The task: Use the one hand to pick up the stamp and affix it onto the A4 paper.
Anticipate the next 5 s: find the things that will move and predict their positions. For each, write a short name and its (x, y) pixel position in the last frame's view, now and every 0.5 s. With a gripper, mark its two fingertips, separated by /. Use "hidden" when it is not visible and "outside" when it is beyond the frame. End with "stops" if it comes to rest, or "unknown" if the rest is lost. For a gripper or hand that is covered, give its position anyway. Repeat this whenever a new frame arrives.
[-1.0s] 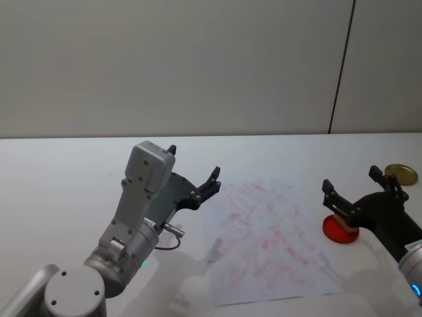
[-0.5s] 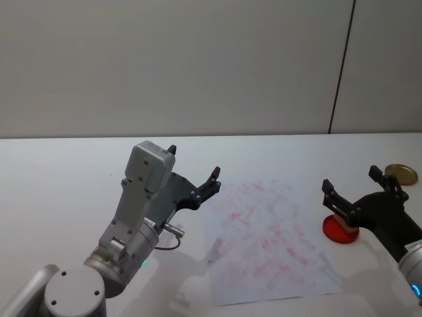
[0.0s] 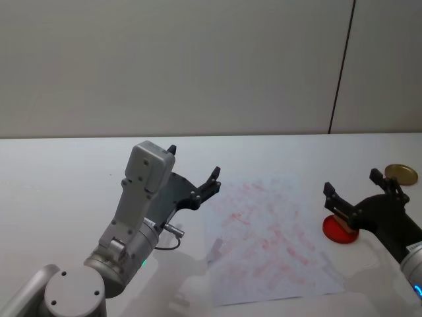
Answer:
wooden block stamp: (347, 218) (347, 218) (347, 218) (347, 218) (346, 217) (344, 217) (330, 217) (307, 217) (287, 234) (282, 258) (282, 265)
right gripper: (327, 184)/(374, 170) (331, 200)/(375, 186) (333, 212)/(375, 198) (334, 221)/(373, 207) (336, 223)/(364, 213) (342, 222)/(358, 215) (331, 222)/(343, 216) (308, 224)/(320, 217) (289, 241)/(301, 233) (285, 265)/(295, 256) (285, 273)/(295, 264)

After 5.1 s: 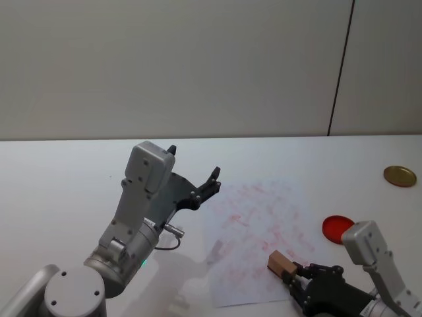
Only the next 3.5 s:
wooden block stamp: (282, 265) (291, 247) (323, 213) (342, 203) (351, 202) (342, 207) (338, 216) (337, 216)
right gripper: (285, 273)/(295, 265) (294, 256)/(305, 247) (324, 222)/(336, 215) (342, 211)/(355, 205) (351, 209)/(364, 204) (342, 214)/(355, 209) (333, 219)/(351, 211) (329, 219)/(361, 204)

